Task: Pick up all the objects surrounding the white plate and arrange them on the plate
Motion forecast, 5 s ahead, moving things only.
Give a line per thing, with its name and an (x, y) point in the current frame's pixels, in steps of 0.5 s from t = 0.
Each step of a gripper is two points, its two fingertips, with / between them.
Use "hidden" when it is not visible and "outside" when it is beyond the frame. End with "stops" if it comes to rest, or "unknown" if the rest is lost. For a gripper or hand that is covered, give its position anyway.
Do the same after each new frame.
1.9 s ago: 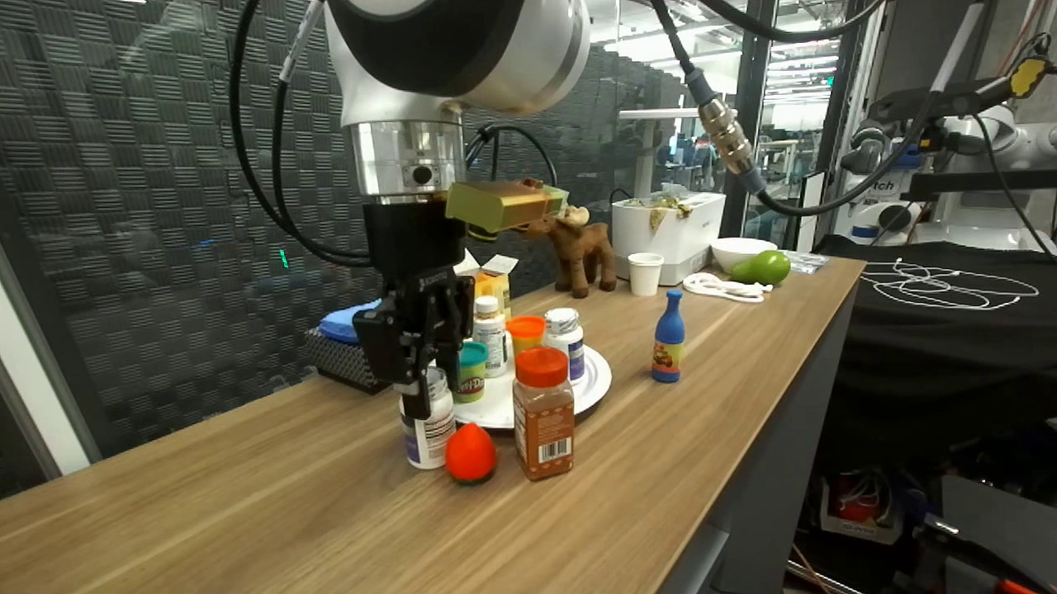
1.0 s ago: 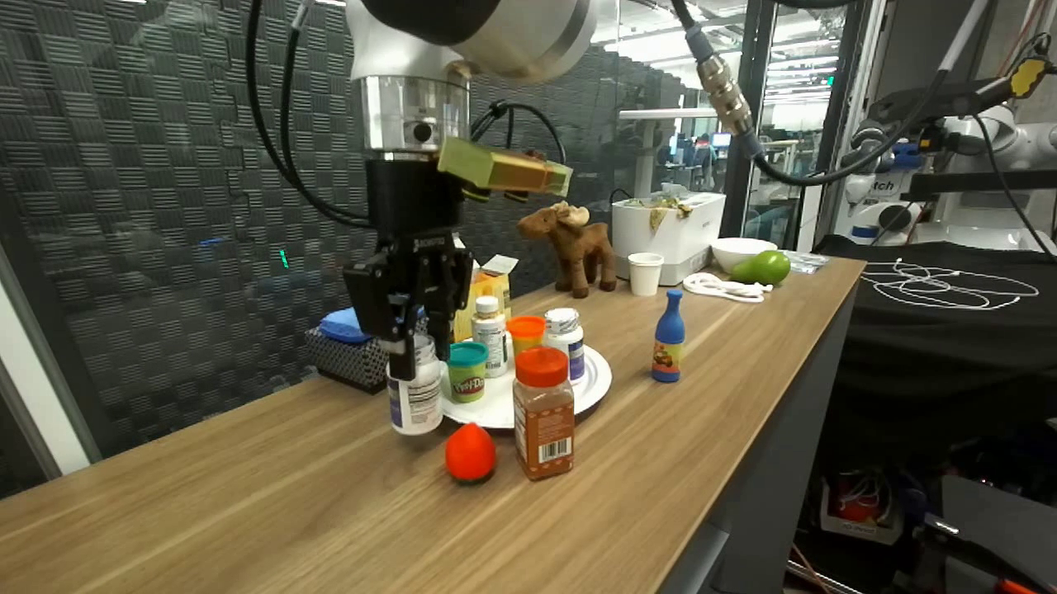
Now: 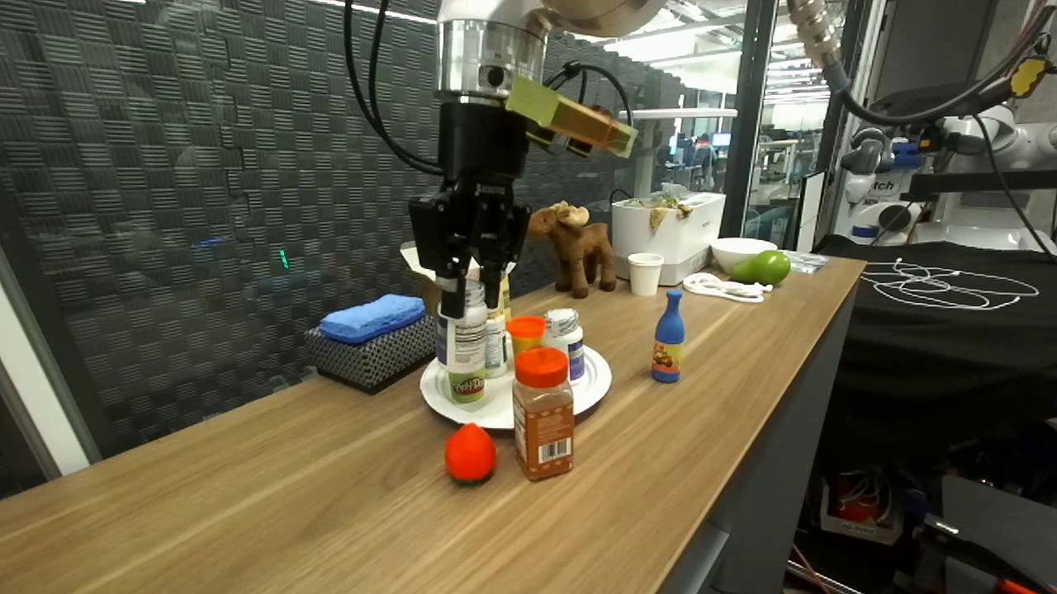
white pill bottle with purple label: (462, 328) (484, 338) (506, 349) (526, 359) (511, 367) (497, 373) stops
gripper: (486, 307)/(456, 316) (523, 312)/(497, 324) (548, 327)/(524, 341) (549, 342)/(526, 358) (536, 357)/(514, 375) (514, 355)/(491, 373) (514, 356)/(485, 379) (512, 321)/(466, 351) (521, 278)/(462, 302) (565, 301)/(501, 333) (561, 314)/(496, 342)

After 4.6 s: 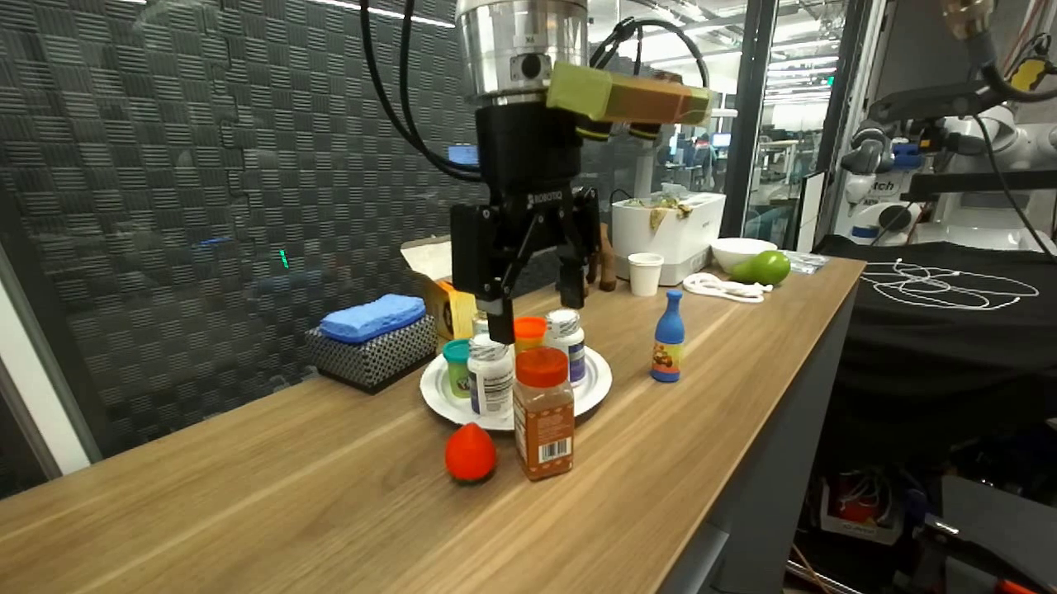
spice jar with red lid: (543, 414) (543, 414) (543, 414) (543, 414) (543, 414) (543, 414) (543, 414) (538, 415) (537, 409) (529, 372) (532, 338)
gripper: (571, 307)/(507, 340) (561, 318)/(495, 345) (570, 338)/(503, 366) (570, 341)/(495, 366) (579, 349)/(499, 377) (580, 358)/(494, 387) (584, 375)/(500, 408) (567, 387)/(515, 408) (561, 381)/(519, 399) (553, 344)/(510, 358) (556, 316)/(516, 326)

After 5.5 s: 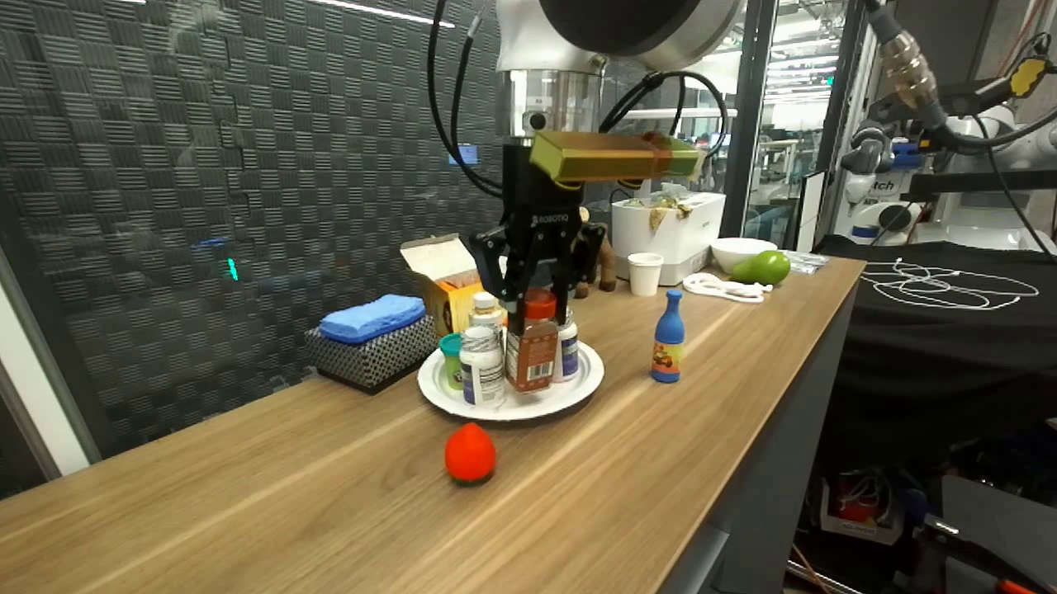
spice jar with red lid: (533, 342) (521, 334) (525, 343) (513, 342) (504, 337) (505, 338) (505, 338) (504, 338) (504, 338) hidden hidden
gripper: (554, 322)/(519, 332) (536, 310)/(503, 319) (543, 321)/(512, 333) (525, 317)/(495, 330) (519, 317)/(491, 331) (531, 306)/(490, 326) (530, 249)/(471, 269) (517, 294)/(439, 317) (529, 389)/(448, 426) (524, 432)/(442, 476) (502, 449)/(420, 495)

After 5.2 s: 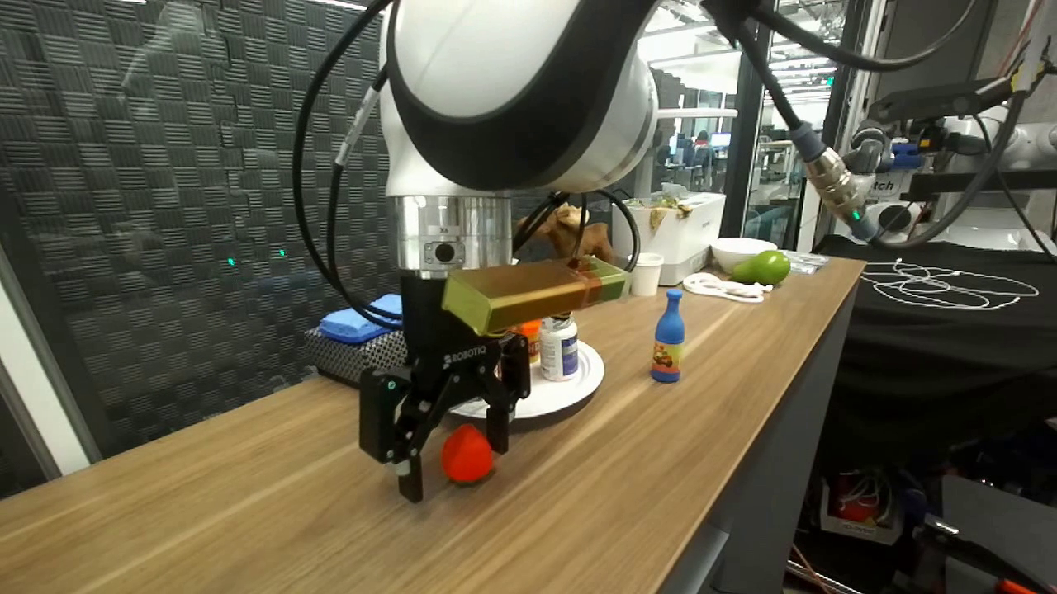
red toy strawberry: (467, 455) (460, 465) (461, 439) (495, 398) (526, 376) (524, 380) stops
gripper: (495, 449)/(415, 495) (484, 472)/(446, 499) (481, 459)/(444, 486) (517, 383)/(485, 406) (552, 384)/(528, 407) (528, 381)/(504, 401) (527, 370)/(501, 391) (530, 359)/(483, 396) (567, 277)/(516, 297) (642, 239)/(589, 251) (695, 251)/(641, 263)

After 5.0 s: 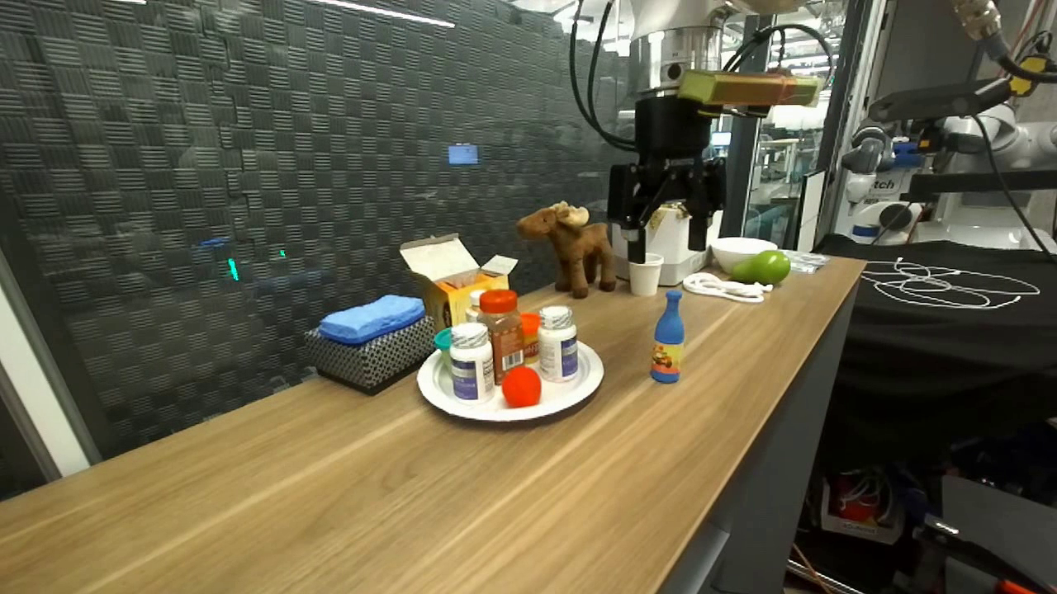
blue toy bottle: (669, 338) (669, 338) (669, 338) (671, 334) (667, 326) (636, 316) (595, 324) (567, 338) (547, 351) stops
gripper: (695, 251)/(641, 263) (711, 272)/(657, 288) (702, 291)/(659, 309) (683, 310)/(668, 319) (681, 297)/(671, 303) (648, 289)/(637, 294) (607, 286)/(596, 291) (572, 310)/(562, 316) (557, 319)/(547, 325) (554, 320)/(544, 326) (552, 328)/(542, 334)

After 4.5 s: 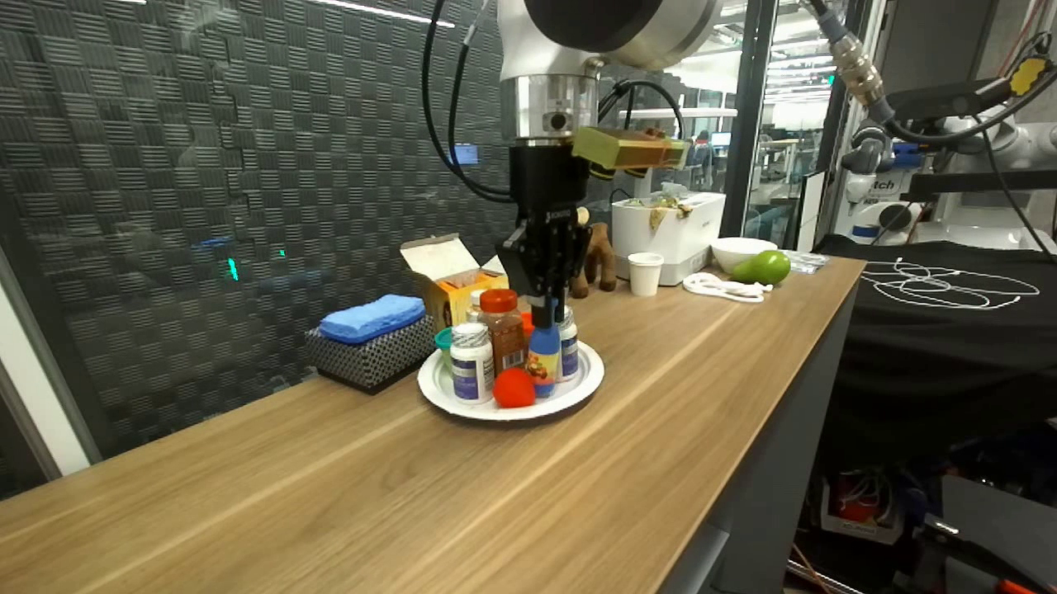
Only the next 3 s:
gripper: (554, 321)/(544, 326) (552, 328)/(542, 334) (552, 314)/(520, 331) (552, 293)/(505, 314) (551, 184)/(494, 190) (575, 122)/(515, 120) (573, 133)/(515, 133)

